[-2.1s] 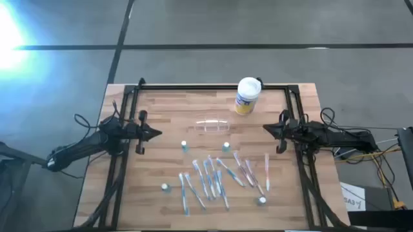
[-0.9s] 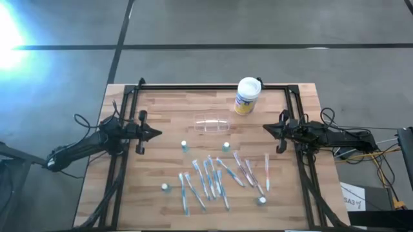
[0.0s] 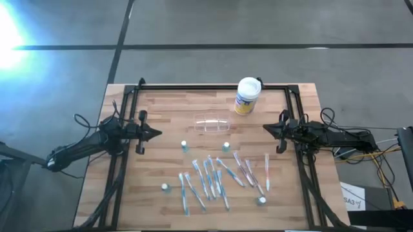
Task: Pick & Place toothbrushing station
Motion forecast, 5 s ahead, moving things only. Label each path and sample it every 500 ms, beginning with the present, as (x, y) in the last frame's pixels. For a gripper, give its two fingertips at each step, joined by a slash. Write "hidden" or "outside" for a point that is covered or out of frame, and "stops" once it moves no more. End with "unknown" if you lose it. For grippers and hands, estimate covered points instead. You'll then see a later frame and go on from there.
robot's left gripper: (162, 134)/(162, 134) (162, 134)/(162, 134) (162, 134)/(162, 134) (162, 133)/(162, 134) (162, 133)/(161, 133) (161, 133)/(161, 133) (157, 126)/(157, 126) (160, 118)/(160, 118) (165, 116)/(165, 116) (168, 113)/(168, 113) (175, 118)/(175, 118)

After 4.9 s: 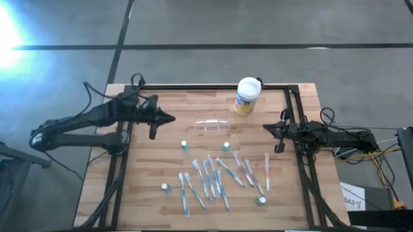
robot's left gripper: (174, 117)/(174, 117) (181, 119)/(181, 119) (185, 123)/(185, 123) (188, 134)/(188, 134) (188, 137)/(188, 138) (186, 139)/(187, 139) (183, 134)/(187, 141) (179, 136)/(185, 144) (182, 140)/(187, 148) stops

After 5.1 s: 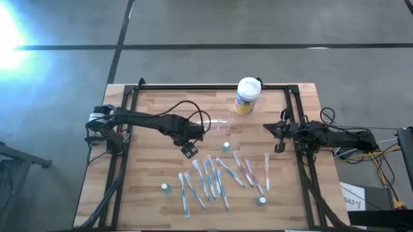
small teal bottle with white cap: hidden hidden hidden hidden (183, 139) (177, 138) (173, 138) (174, 137) (177, 137) stops
robot's left gripper: (183, 140)/(189, 148) (184, 141)/(188, 147) (185, 143)/(187, 146) (187, 140)/(188, 143) (182, 136)/(182, 140) (174, 133)/(174, 138) (168, 132)/(167, 137) (166, 131)/(165, 136) (170, 133)/(169, 137) stops

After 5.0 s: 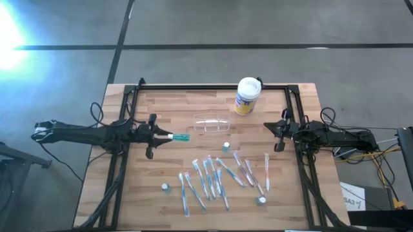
small teal bottle with white cap: (179, 137) (179, 137) (184, 123) (195, 111) (202, 106) (208, 115) (209, 117) hidden hidden (211, 119) (211, 119)
robot's left gripper: (171, 134)/(171, 138) (171, 133)/(171, 137) (174, 119)/(174, 123) (187, 107)/(189, 111) (196, 101)/(197, 106) (205, 110)/(204, 114) (209, 111)/(207, 114) (211, 110)/(209, 114) (210, 112)/(208, 116) stops

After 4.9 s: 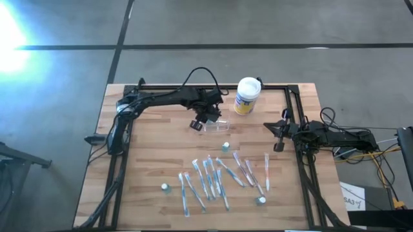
robot's left gripper: (210, 115)/(208, 118) (210, 114)/(208, 119) (210, 113)/(208, 118) (211, 113)/(208, 118) (211, 110)/(208, 117) (203, 113)/(201, 119) (189, 111)/(189, 112) (171, 119)/(171, 119) (168, 123)/(168, 123) (168, 127)/(168, 127) (169, 130)/(169, 130)

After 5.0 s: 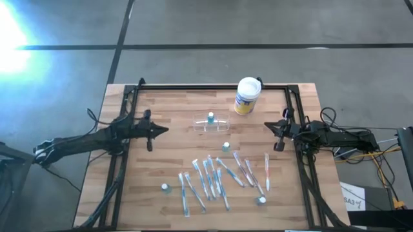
robot's right gripper: (264, 124)/(264, 124) (263, 123)/(263, 123) (262, 122)/(262, 121) (246, 124)/(246, 124) (232, 137)/(232, 133) (226, 146)/(226, 137) (226, 148)/(227, 140) (224, 149)/(225, 141) (225, 149)/(225, 142) (226, 148)/(226, 144) (223, 146)/(223, 142)

